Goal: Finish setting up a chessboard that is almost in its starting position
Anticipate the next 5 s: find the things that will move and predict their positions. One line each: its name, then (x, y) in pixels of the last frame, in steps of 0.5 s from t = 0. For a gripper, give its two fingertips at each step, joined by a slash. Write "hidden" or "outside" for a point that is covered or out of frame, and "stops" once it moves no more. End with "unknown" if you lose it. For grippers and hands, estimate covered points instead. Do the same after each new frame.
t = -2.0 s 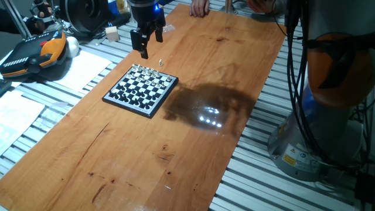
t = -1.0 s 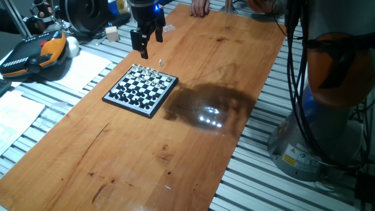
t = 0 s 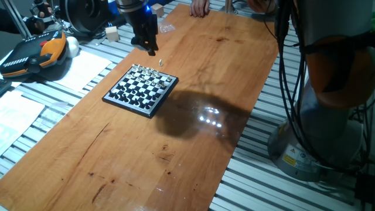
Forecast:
black robot gripper: (152, 56)/(156, 50) (153, 54)/(156, 51) (153, 53)/(155, 52) (152, 53)/(155, 52) (152, 53)/(155, 52) (152, 52)/(155, 50) (153, 51)/(157, 47) (154, 51)/(159, 44) (157, 52)/(163, 45) stops

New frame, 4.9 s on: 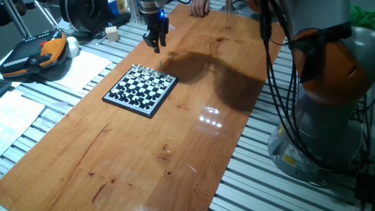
black robot gripper: (157, 53)/(163, 46) (156, 54)/(163, 46) (155, 57)/(161, 49) (155, 62)/(162, 54) (156, 64)/(163, 57) (158, 65)/(163, 60) (159, 65)/(162, 61) (159, 62)/(162, 59) (159, 60)/(162, 57) (160, 63)/(164, 60) (161, 67)/(164, 64)

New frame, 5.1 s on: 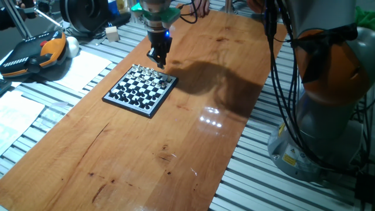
white chess piece: (163, 67) (162, 72) (163, 75) stops
black robot gripper: (161, 68)/(164, 64) (161, 73)/(164, 69) (161, 76)/(164, 72) (161, 77)/(165, 74) (161, 79)/(165, 75) (161, 79)/(165, 75) (161, 79)/(165, 75) (161, 79)/(165, 75) (160, 80)/(166, 74) (160, 79)/(166, 73) (160, 71)/(165, 66)

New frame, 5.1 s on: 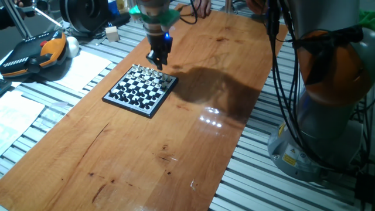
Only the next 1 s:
black robot gripper: (160, 70)/(165, 64) (158, 57)/(162, 54) (161, 46)/(164, 44)

